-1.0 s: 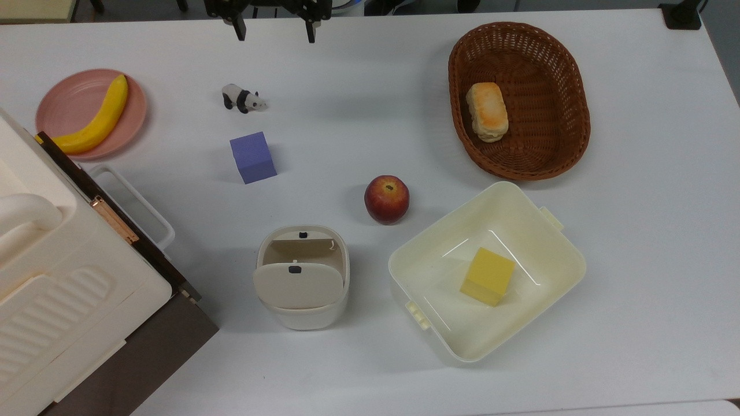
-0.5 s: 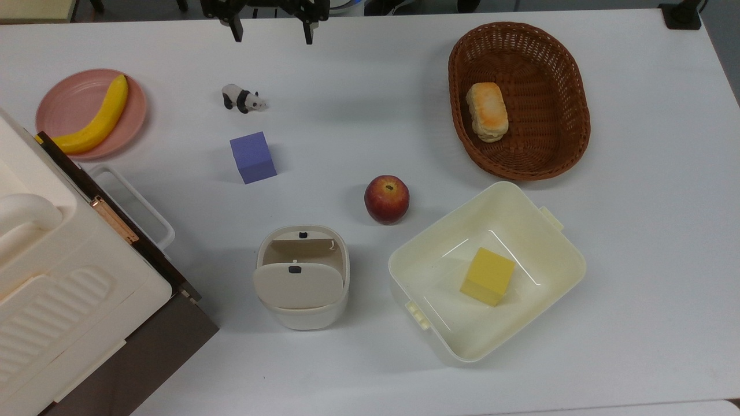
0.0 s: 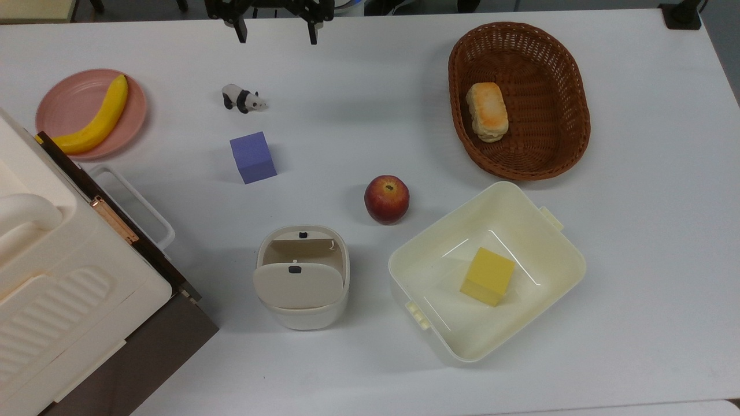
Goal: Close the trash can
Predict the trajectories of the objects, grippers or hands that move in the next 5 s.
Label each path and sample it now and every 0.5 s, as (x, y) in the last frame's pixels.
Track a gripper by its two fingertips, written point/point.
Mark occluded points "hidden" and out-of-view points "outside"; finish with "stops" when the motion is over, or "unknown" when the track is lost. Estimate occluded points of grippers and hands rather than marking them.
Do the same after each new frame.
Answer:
white trash can lid: (299, 285) (299, 285) (299, 285) (299, 285) (299, 285) (299, 285) (299, 285) (299, 283) (299, 279) (300, 273) (300, 270)
gripper: (249, 41)/(313, 42) (242, 70)/(272, 71) (273, 129)/(273, 129) (285, 208)/(286, 208) (273, 240)/(274, 240) (283, 260)/(284, 260) (278, 272)/(279, 272) (277, 274)/(277, 274) (274, 275)/(275, 274) (282, 272)/(282, 272) (284, 252)/(285, 252)

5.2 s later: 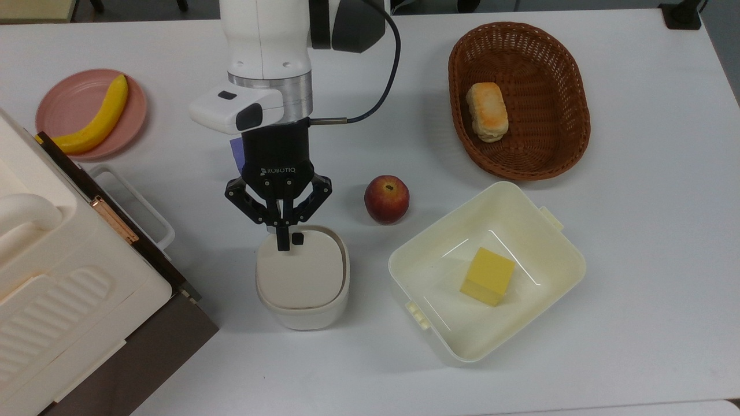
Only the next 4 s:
gripper: (285, 249)/(285, 249) (289, 248)/(289, 248) (294, 245)/(295, 245) (295, 247)/(295, 247) (269, 185)/(272, 185) (286, 36)/(337, 31) (278, 28)/(343, 28) (266, 23)/(329, 20) (267, 22)/(331, 19)

